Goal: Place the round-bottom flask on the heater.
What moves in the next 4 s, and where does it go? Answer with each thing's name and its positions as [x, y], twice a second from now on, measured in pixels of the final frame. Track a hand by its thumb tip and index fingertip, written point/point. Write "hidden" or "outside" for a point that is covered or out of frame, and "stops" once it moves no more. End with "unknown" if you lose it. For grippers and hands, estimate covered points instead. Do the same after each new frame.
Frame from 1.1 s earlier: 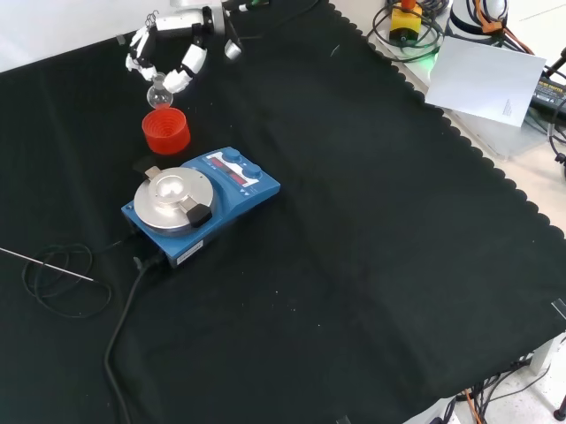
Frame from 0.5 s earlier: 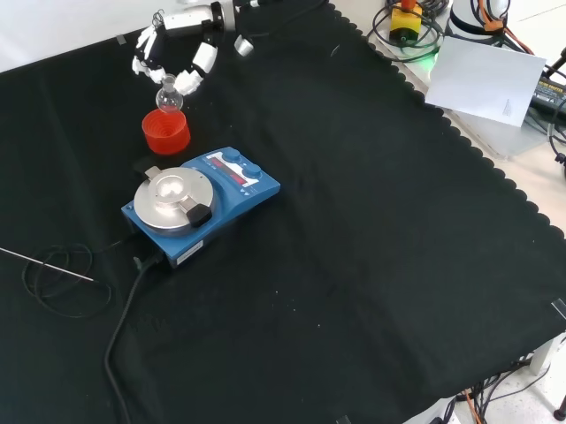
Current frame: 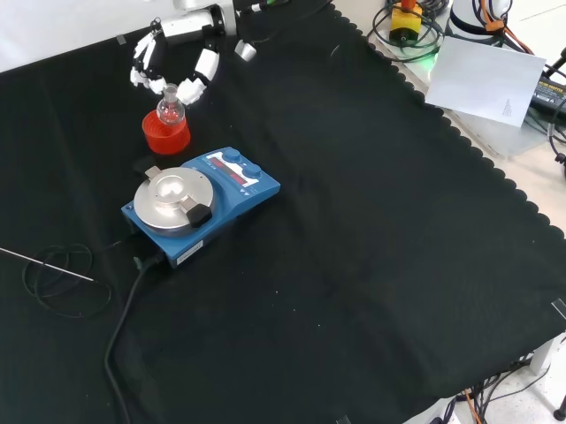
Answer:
round-bottom glass flask: [171, 107] [164, 124] [162, 148] [166, 168] [167, 177] stops
white five-fingered robot hand: [180, 94]/[164, 87] [174, 110]/[157, 103] [171, 134]/[153, 128] [174, 154]/[155, 149] [174, 163]/[156, 158] stops

